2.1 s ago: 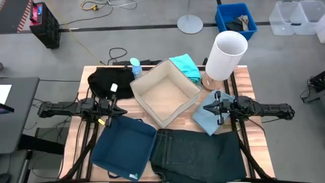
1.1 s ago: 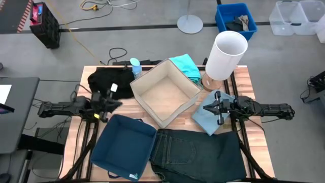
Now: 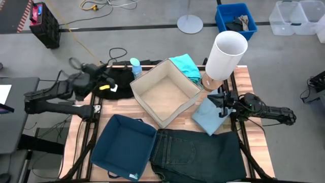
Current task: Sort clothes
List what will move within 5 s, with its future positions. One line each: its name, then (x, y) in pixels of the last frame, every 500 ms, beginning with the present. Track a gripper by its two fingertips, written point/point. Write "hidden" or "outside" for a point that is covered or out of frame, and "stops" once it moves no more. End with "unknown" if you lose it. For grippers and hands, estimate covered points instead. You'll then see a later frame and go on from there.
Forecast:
black garment: (111, 83) (111, 83) (111, 83) (111, 83) (111, 83) (110, 84) (109, 81) (107, 73) (105, 65) (109, 56) (134, 55)
robot's left gripper: (109, 64)/(113, 66) (113, 71)/(119, 74) (115, 80)/(121, 83) (115, 85)/(121, 89) (117, 88)/(121, 90) (115, 89)/(115, 89) (107, 81)/(108, 82) (99, 68)/(99, 68) (89, 47)/(89, 48) (89, 30)/(89, 30) (128, 29)/(128, 30)
robot's right gripper: (208, 97)/(208, 95) (215, 90)/(214, 89) (215, 90)/(214, 89) (213, 93)/(212, 93) (213, 93)/(212, 93) (213, 93)/(212, 93) (212, 94)/(211, 93) stops

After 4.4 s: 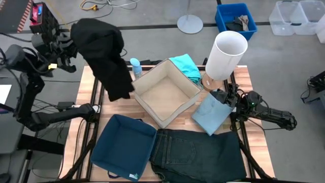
black garment: (104, 56) (129, 55) (162, 75) (162, 87) (158, 93) stops
robot's left gripper: (86, 34)/(86, 34) (112, 24)/(112, 25) (172, 57)/(172, 57) (173, 74)/(173, 74) (167, 76)/(171, 83) (136, 79)/(142, 84) (132, 89)/(136, 96) (127, 95)/(130, 102) (125, 98)/(129, 105) (125, 97)/(130, 103) (129, 100)/(129, 100)

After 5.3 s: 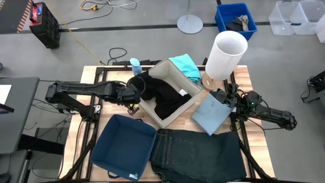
black garment: (158, 94) (161, 95) (164, 96) (165, 96) (167, 97) stops
robot's left gripper: (131, 98)/(131, 98) (156, 78)/(156, 78) (164, 70)/(164, 70) (164, 60)/(164, 60) (162, 72)/(166, 77) (165, 66)/(168, 69) (163, 66)/(166, 68) (162, 70)/(165, 72) (164, 82)/(167, 86) (165, 90)/(167, 94) (163, 83)/(166, 87)
robot's right gripper: (210, 92)/(209, 92) (209, 93)/(209, 92) (209, 93)/(209, 92) (209, 93)/(209, 92) (213, 91)/(213, 91) (218, 89)/(217, 89) (225, 86)/(222, 85) (211, 92)/(208, 88) (202, 92)/(201, 89) (197, 110)/(197, 106) (205, 122)/(204, 118)

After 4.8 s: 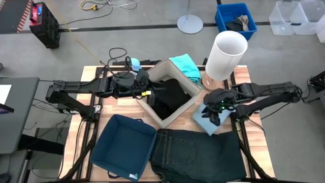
robot's right gripper: (203, 118)/(203, 114) (206, 132)/(205, 126) (199, 142)/(198, 133) (191, 141)/(191, 133) (189, 141)/(190, 133) (191, 138)/(192, 131) (192, 139)/(193, 133) (192, 137)/(192, 137) (194, 135)/(194, 135) (201, 130)/(201, 130) (202, 134)/(201, 133)

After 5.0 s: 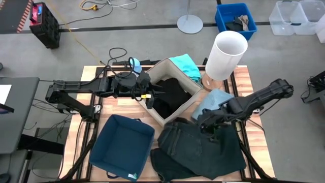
dark denim jeans: (198, 150) (198, 151) (198, 151) (197, 152) (196, 152) (193, 153) (191, 153) (192, 151) (193, 148) (190, 142) (184, 132)
robot's right gripper: (202, 134)/(201, 133) (199, 139)/(198, 130) (202, 142)/(200, 131) (208, 153)/(208, 142) (202, 157)/(201, 147) (198, 156)/(198, 146) (196, 151)/(196, 151) (200, 146)/(200, 146) (204, 138)/(204, 138) (205, 119)/(205, 119) (200, 90)/(200, 90)

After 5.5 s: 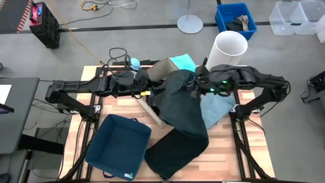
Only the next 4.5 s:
dark denim jeans: (178, 122) (177, 126) (176, 127) (175, 129) (175, 129) (175, 128) (175, 125) (175, 122) stops
robot's left gripper: (163, 83)/(165, 88) (161, 75)/(164, 80) (161, 75)/(163, 80) (161, 75)/(163, 80) (160, 75)/(162, 80) (155, 71)/(157, 76) stops
robot's right gripper: (181, 86)/(181, 86) (171, 85)/(171, 85) (164, 83)/(165, 82) (156, 86)/(156, 85) (160, 91)/(160, 89) (164, 101)/(164, 98) (164, 84)/(166, 82) (166, 88)/(167, 86) (169, 83)/(170, 80) (196, 103)/(197, 100)

